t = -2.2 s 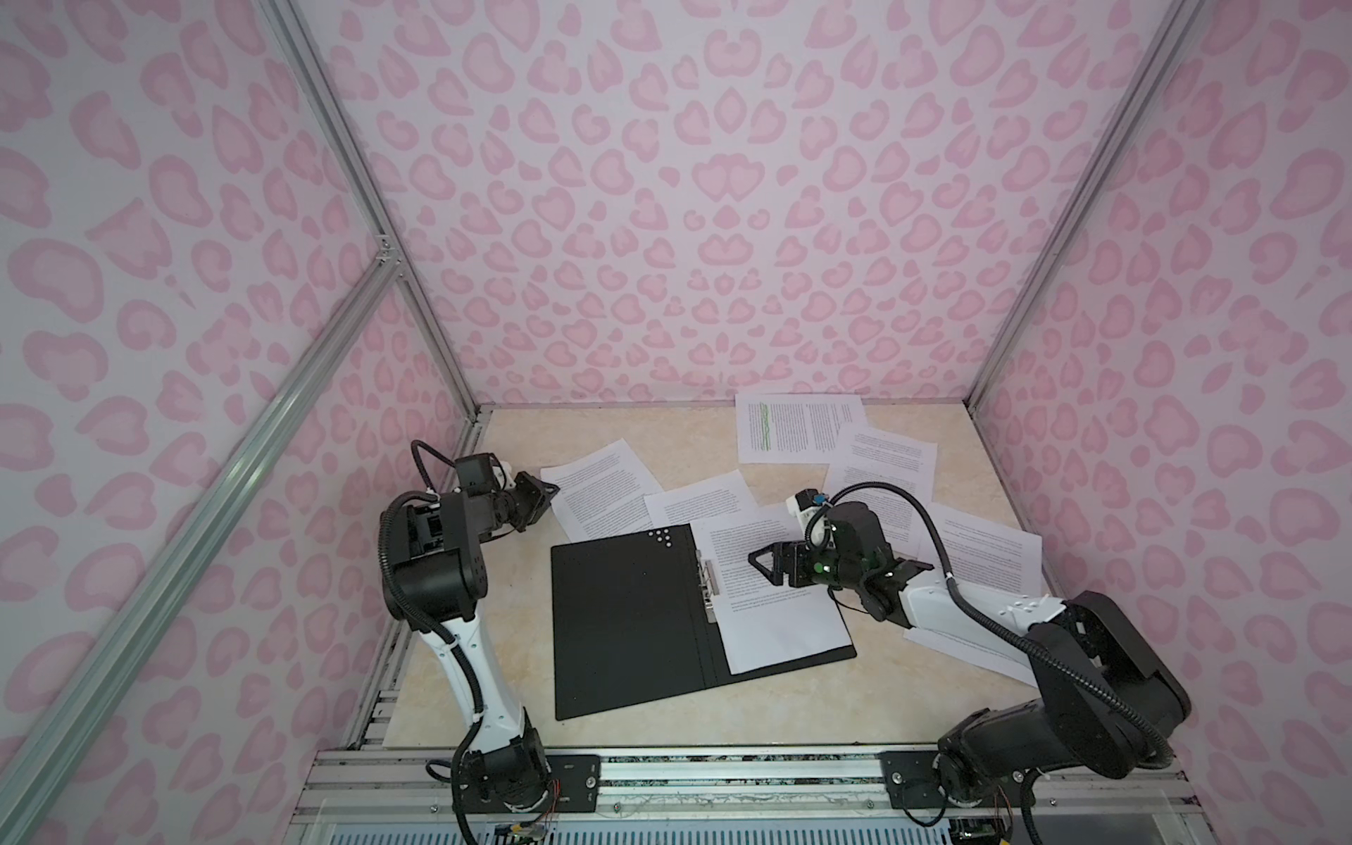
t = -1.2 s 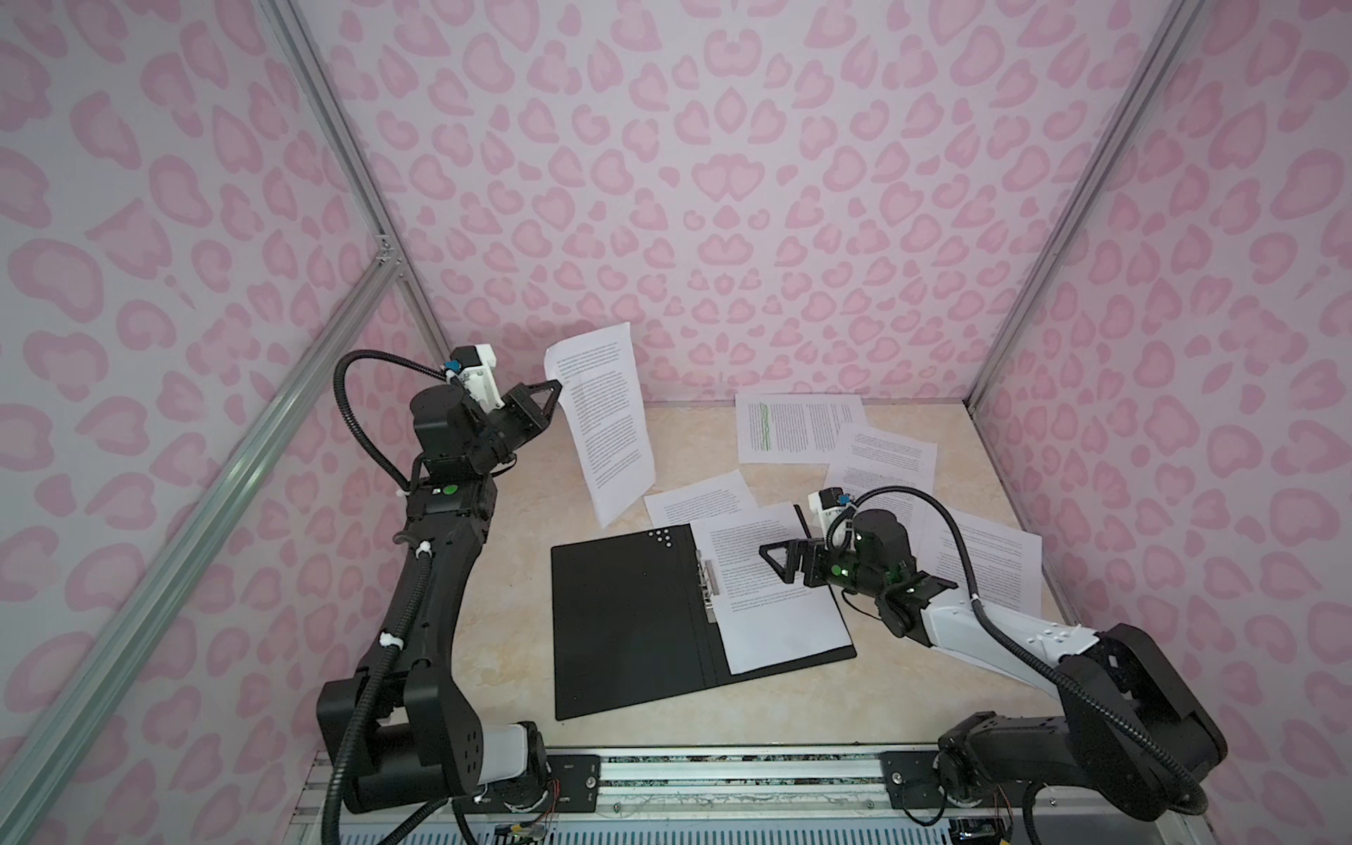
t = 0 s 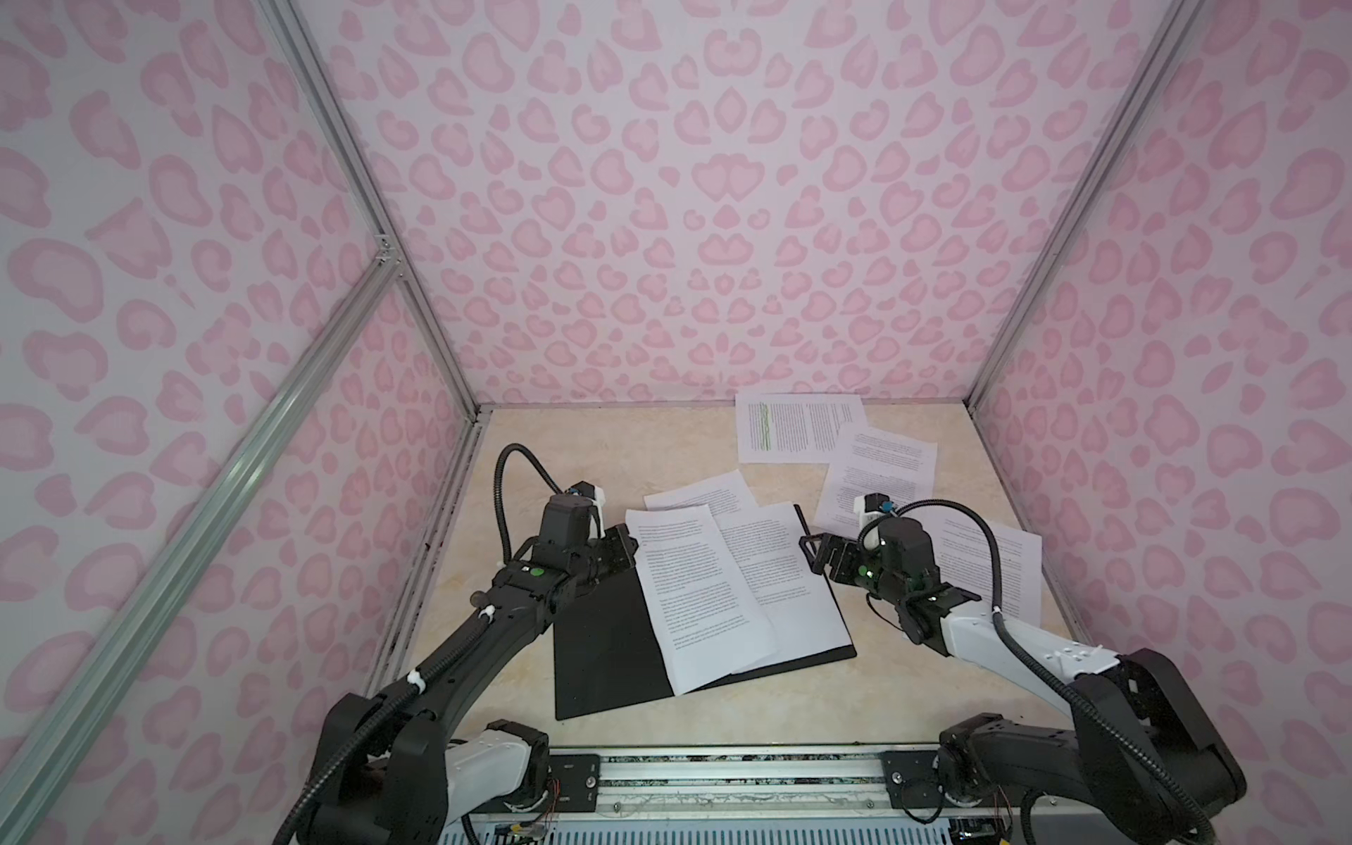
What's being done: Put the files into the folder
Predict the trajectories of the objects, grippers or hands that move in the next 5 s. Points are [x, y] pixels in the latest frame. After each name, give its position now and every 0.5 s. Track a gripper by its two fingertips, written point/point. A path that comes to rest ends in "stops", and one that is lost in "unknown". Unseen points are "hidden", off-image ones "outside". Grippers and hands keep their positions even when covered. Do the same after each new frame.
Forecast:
printed paper sheet: [699, 596] [699, 603] [702, 603] [708, 602] [708, 602] [714, 594] [742, 573] [755, 577] [768, 581] stops
robot's left gripper: [635, 542]/[637, 541] [628, 561]/[629, 560] [635, 566]/[636, 565] [639, 565]/[640, 565] [639, 566]/[640, 565] [623, 566]/[650, 556] [598, 546]/[639, 538] stops
robot's right gripper: [801, 540]/[839, 549] [747, 559]/[778, 560] [728, 572]/[749, 574] [729, 574]/[739, 576] [732, 577]/[735, 578] [736, 573]/[737, 574] [778, 544]/[779, 544] [816, 559]/[818, 559] [805, 562]/[807, 561] [799, 564]/[801, 564] [794, 563]/[796, 563]

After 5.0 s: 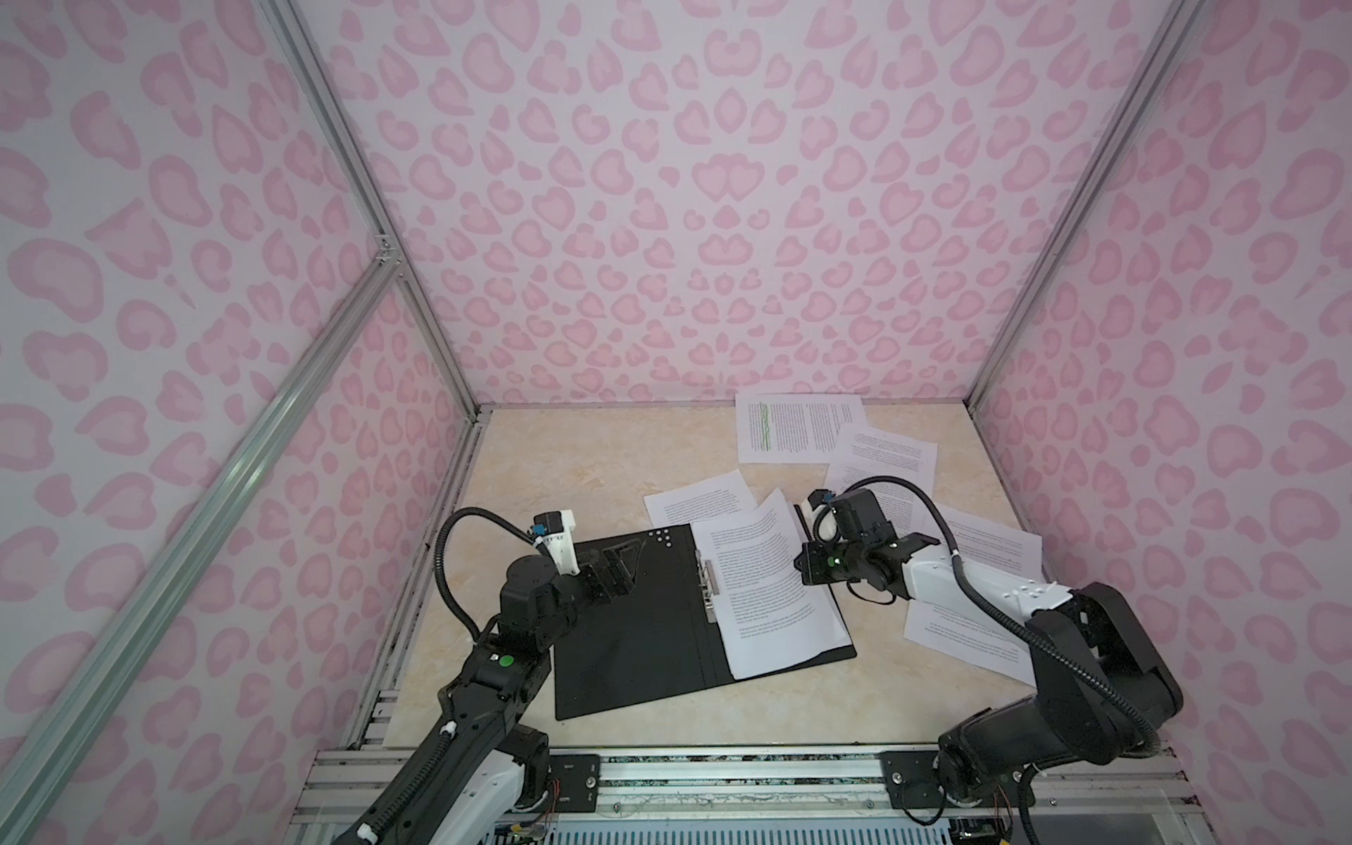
printed paper sheet: [714, 537] [714, 537] [714, 537] [714, 537] [714, 537] [714, 537] [714, 537] [714, 537] [710, 533] [692, 505] [675, 464]
robot's left gripper: [598, 551]/[638, 543] [598, 552]/[638, 543] [598, 552]/[638, 543] [598, 552]/[639, 543] [623, 521]/[665, 505] [636, 507]/[668, 495] [645, 501]/[670, 491] [654, 509]/[672, 502] [658, 510]/[659, 510] [650, 473]/[651, 473] [623, 399]/[624, 399]
robot's right gripper: [794, 563]/[796, 563] [791, 565]/[797, 565] [783, 565]/[808, 564] [798, 556]/[839, 556] [777, 564]/[812, 564] [772, 557]/[804, 559] [768, 557]/[799, 558] stops

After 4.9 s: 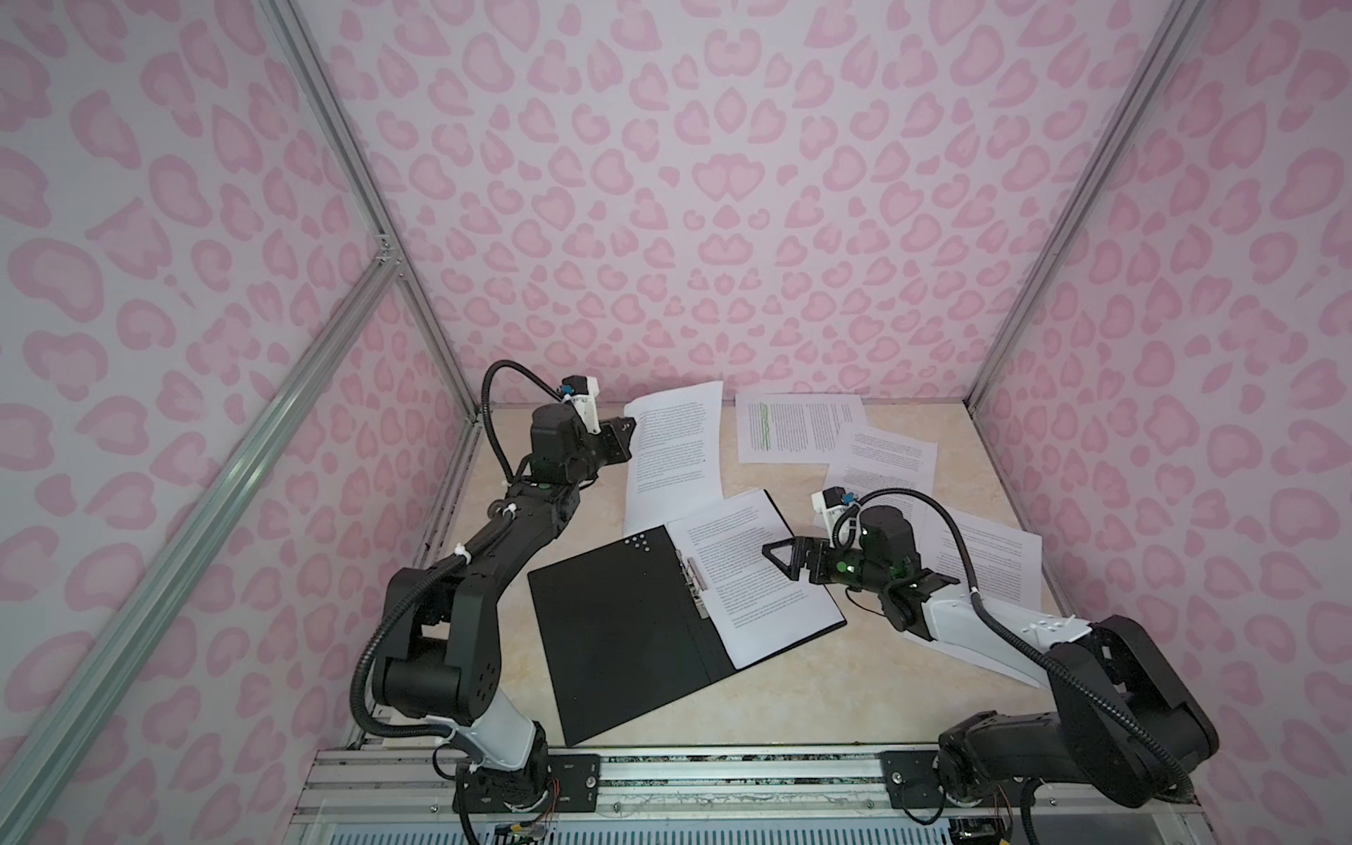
printed paper sheet: [674, 461] [680, 472] [702, 501] [739, 545] [711, 601] [703, 606] [701, 606] [700, 605] [701, 603] [733, 581] [766, 562]
robot's left gripper: [633, 421]/[634, 421] [650, 397]/[652, 398] [736, 481]/[737, 481] [687, 512]/[688, 512] [625, 567]/[627, 567] [611, 572]/[613, 572] [612, 578]/[614, 578] [613, 578]/[614, 578] [614, 577]/[615, 577] [586, 561]/[635, 549] [593, 558]/[641, 550]
robot's right gripper: [764, 548]/[793, 549] [776, 546]/[807, 549] [800, 541]/[834, 551] [801, 542]/[837, 552] [782, 549]/[817, 556] [733, 570]/[763, 567] [722, 585]/[741, 581] [726, 587]/[735, 585] [733, 583]/[734, 583] [771, 559]/[772, 559] [811, 557]/[812, 557]

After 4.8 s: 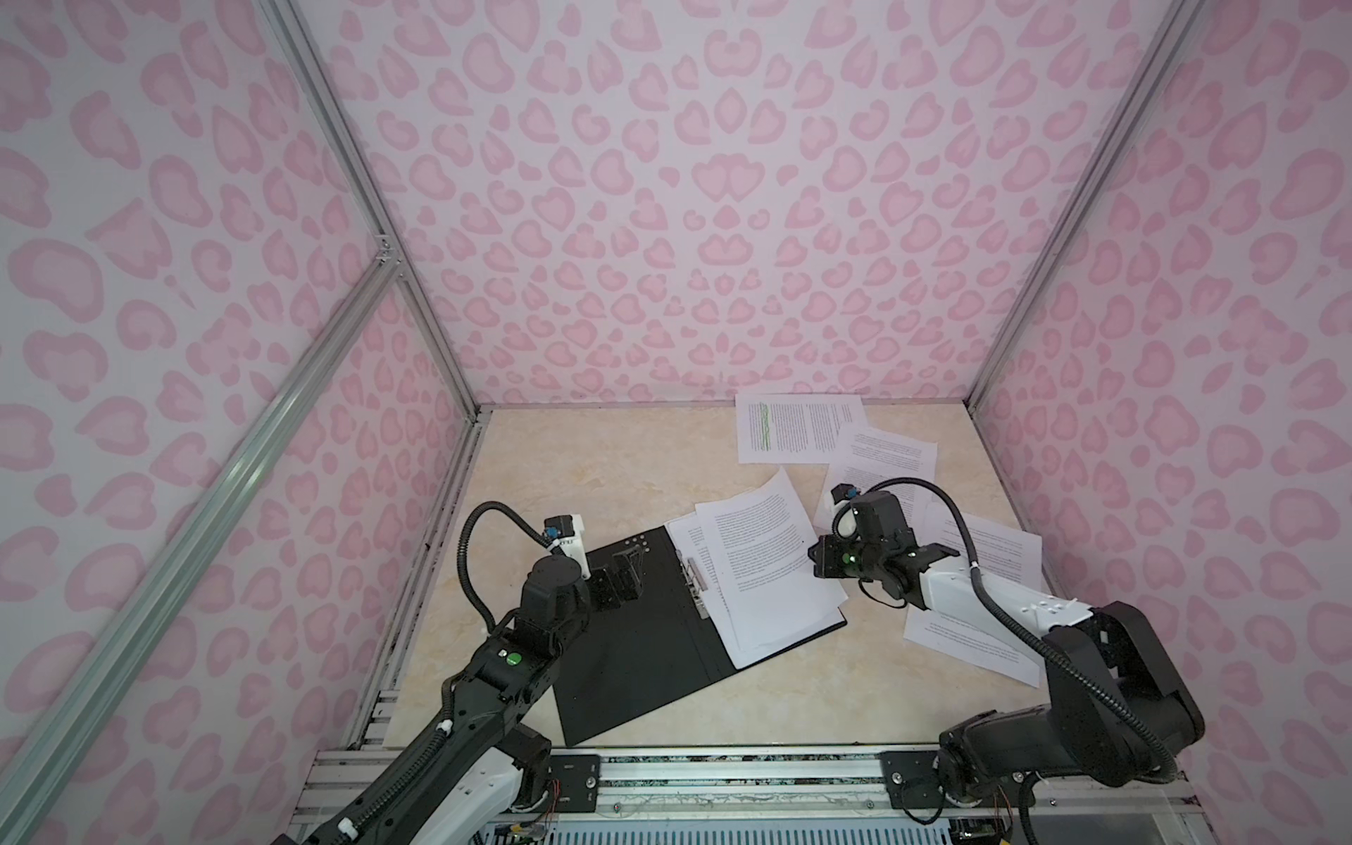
robot's right gripper: [808, 552]/[809, 552] [801, 559]/[803, 559] [790, 559]/[792, 559] [784, 560]/[785, 559] [781, 560]/[783, 560] [775, 565]/[788, 561] [775, 566]/[806, 560] [771, 568]/[802, 563] [784, 560]/[826, 554] [707, 568]/[741, 555] [687, 582]/[708, 573]

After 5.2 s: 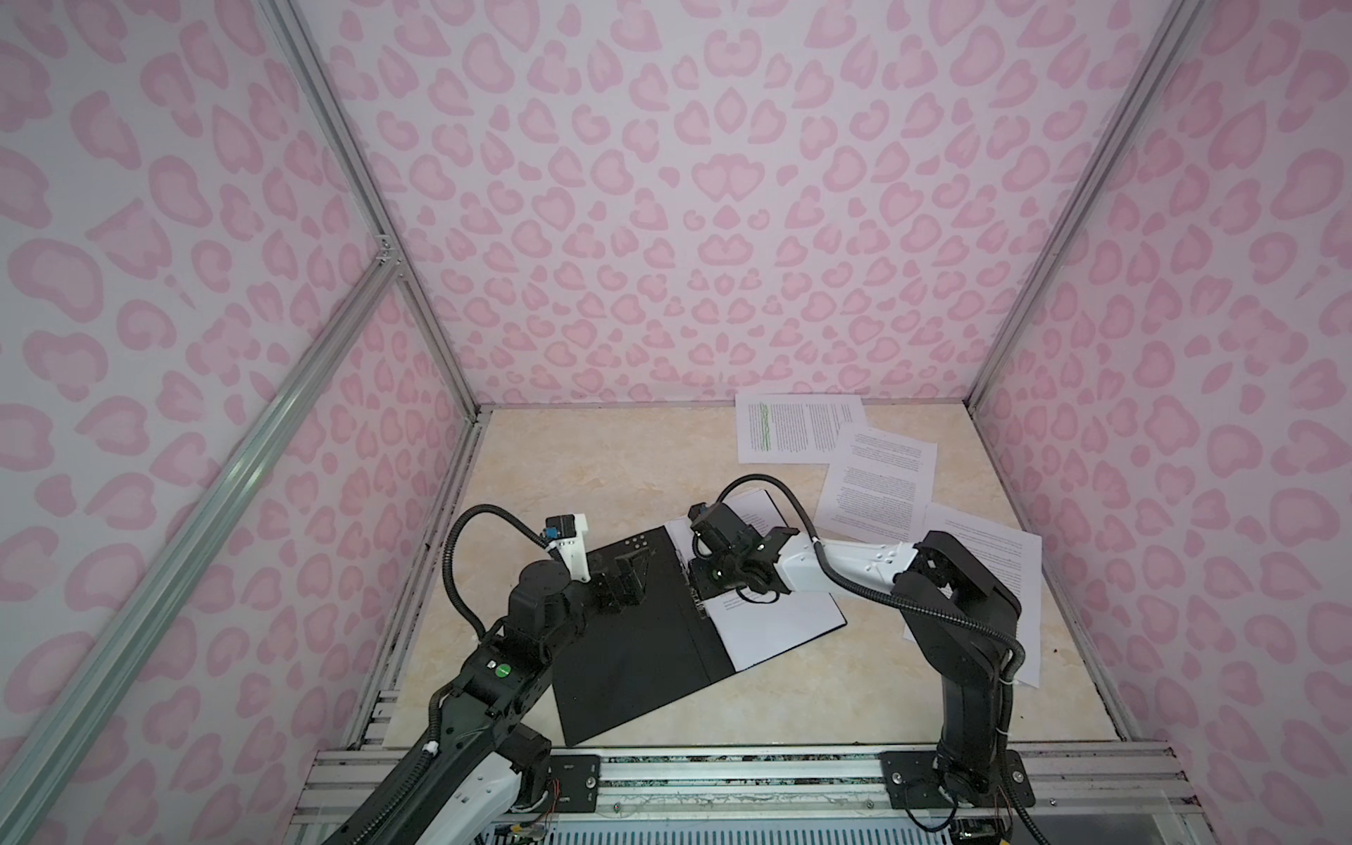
printed paper sheet: [754, 577] [754, 577] [753, 575] [745, 571] [730, 570] stops
printed paper sheet: [978, 589] [978, 589] [978, 589] [978, 589] [978, 589] [978, 589] [978, 589] [968, 583] [939, 564] [903, 567] [892, 563]
open black folder: [682, 604] [682, 604] [680, 599] [669, 585] [655, 572] stops
robot's left gripper: [601, 555]/[648, 550] [601, 554]/[647, 550] [598, 554]/[644, 550] [596, 554]/[642, 550] [595, 554]/[642, 549] [595, 554]/[641, 549] [601, 557]/[645, 553] [678, 574]/[718, 586] [694, 581]/[733, 597] [704, 589]/[744, 605] [811, 635]/[855, 636]
robot's right gripper: [689, 580]/[705, 574] [694, 583]/[703, 579] [696, 577]/[700, 577] [689, 559]/[693, 559] [670, 554]/[674, 555] [655, 544]/[684, 551] [818, 508]/[869, 526] [943, 567]/[983, 611] [907, 551]/[942, 587] [862, 525]/[895, 558] [887, 555]/[919, 589]

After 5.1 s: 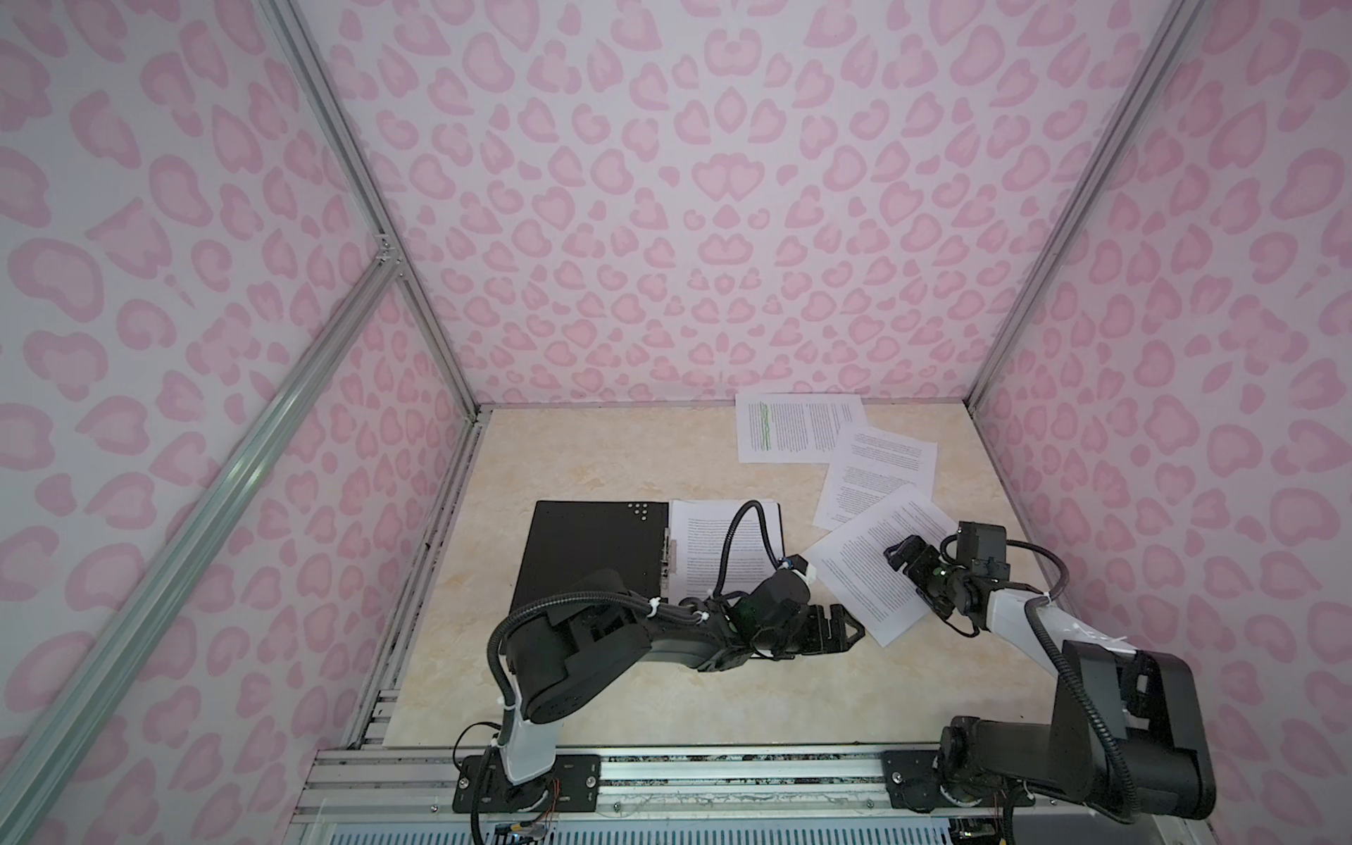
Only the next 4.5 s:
printed paper sheet: [892, 562] [885, 556] [887, 553] [901, 563] [902, 566] [899, 563] [893, 557] [894, 555] [890, 515] [826, 484]
robot's left gripper: [821, 637]/[865, 631] [850, 618]/[882, 592] [853, 593]/[866, 580] [865, 559]/[866, 559] [839, 584]/[876, 566] [838, 589]/[873, 568] [852, 587]/[881, 563] [857, 581]/[860, 578] [870, 546]/[872, 546] [793, 499]/[794, 500]
robot's right gripper: [886, 554]/[917, 588] [877, 553]/[905, 584] [876, 551]/[902, 583] [883, 562]/[910, 596] [884, 564]/[912, 598] [884, 563]/[912, 596] [879, 558]/[907, 590] [878, 558]/[906, 590] [886, 553]/[916, 583] [894, 539]/[926, 555]

